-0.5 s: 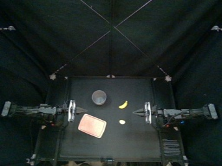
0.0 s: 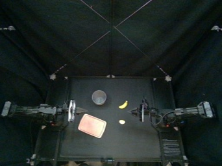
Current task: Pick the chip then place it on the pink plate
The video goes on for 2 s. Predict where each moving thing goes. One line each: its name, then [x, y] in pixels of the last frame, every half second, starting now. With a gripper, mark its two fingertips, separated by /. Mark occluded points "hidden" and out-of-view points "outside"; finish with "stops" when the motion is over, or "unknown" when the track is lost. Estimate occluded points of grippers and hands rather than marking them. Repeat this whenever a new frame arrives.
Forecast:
right gripper: [127, 112]/[127, 112] [128, 119]/[128, 118] [123, 124]/[123, 121] [120, 124]/[123, 121] [119, 124]/[122, 121]

